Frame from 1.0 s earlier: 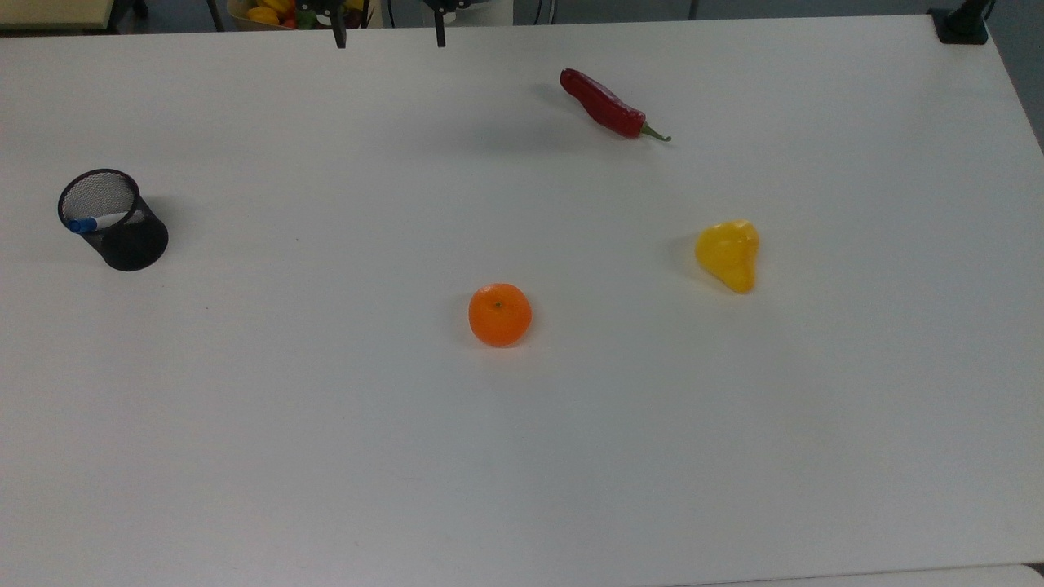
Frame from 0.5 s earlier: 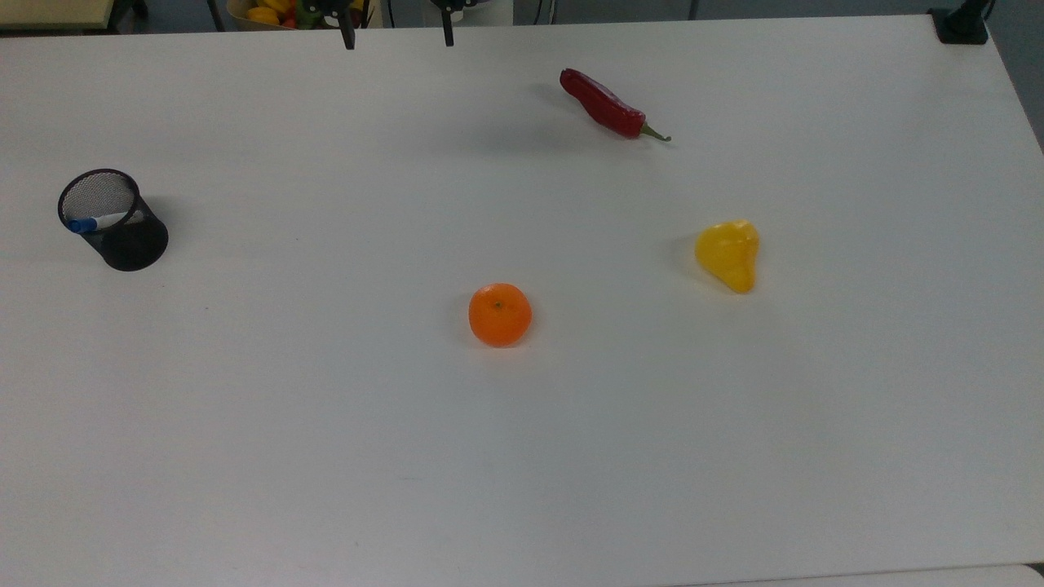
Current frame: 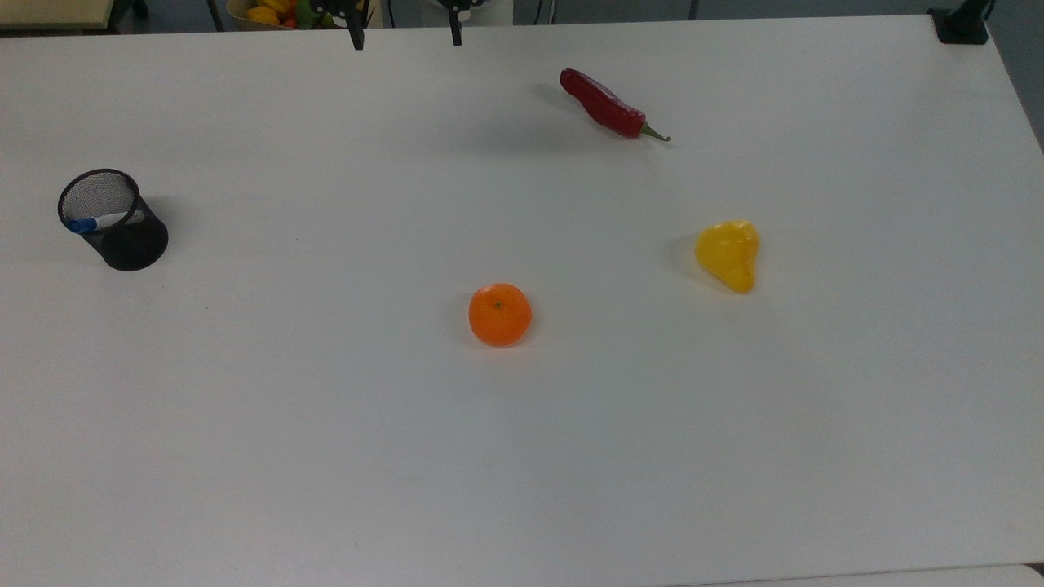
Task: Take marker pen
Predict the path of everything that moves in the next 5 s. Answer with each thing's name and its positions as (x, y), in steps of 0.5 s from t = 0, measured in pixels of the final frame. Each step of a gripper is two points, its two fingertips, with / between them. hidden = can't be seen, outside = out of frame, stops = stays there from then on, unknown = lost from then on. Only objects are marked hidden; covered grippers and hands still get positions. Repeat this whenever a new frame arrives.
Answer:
white marker with blue cap: (106, 220) (106, 220) (106, 220) (106, 220) (106, 220) (106, 220) (106, 220) (107, 220) (104, 220) (92, 215) (34, 167)
gripper: (364, 49)/(453, 46) (344, 53)/(434, 51) (186, 57)/(278, 74) (69, 95)/(153, 125) (59, 152)/(134, 184) (51, 198)/(116, 227) (44, 217)/(106, 243) (61, 237)/(94, 250) (69, 242)/(84, 247) (50, 232)/(65, 238) outside/(1, 180)

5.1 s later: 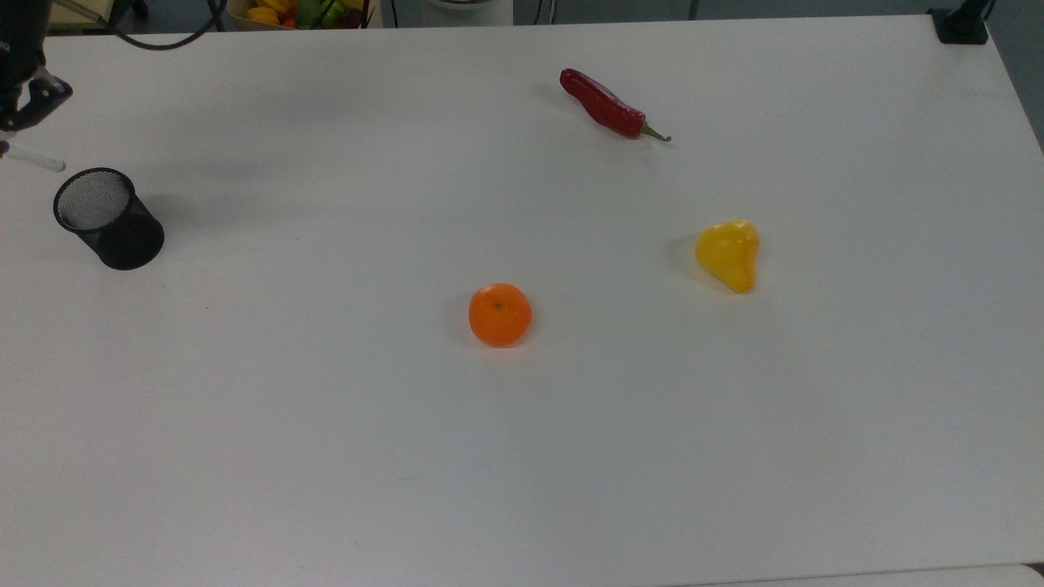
white marker with blue cap: (18, 153) (143, 135) (336, 154) (491, 168) (554, 183) (552, 215) (549, 226) (554, 235) stops
gripper: outside (100, 138)/(117, 144) (306, 173)/(323, 176) (470, 198)/(486, 199) (546, 232)/(561, 234) (540, 282)/(553, 283) (535, 287)/(558, 289) (512, 280)/(583, 283) (481, 219)/(557, 226) (414, 58)/(495, 70) outside

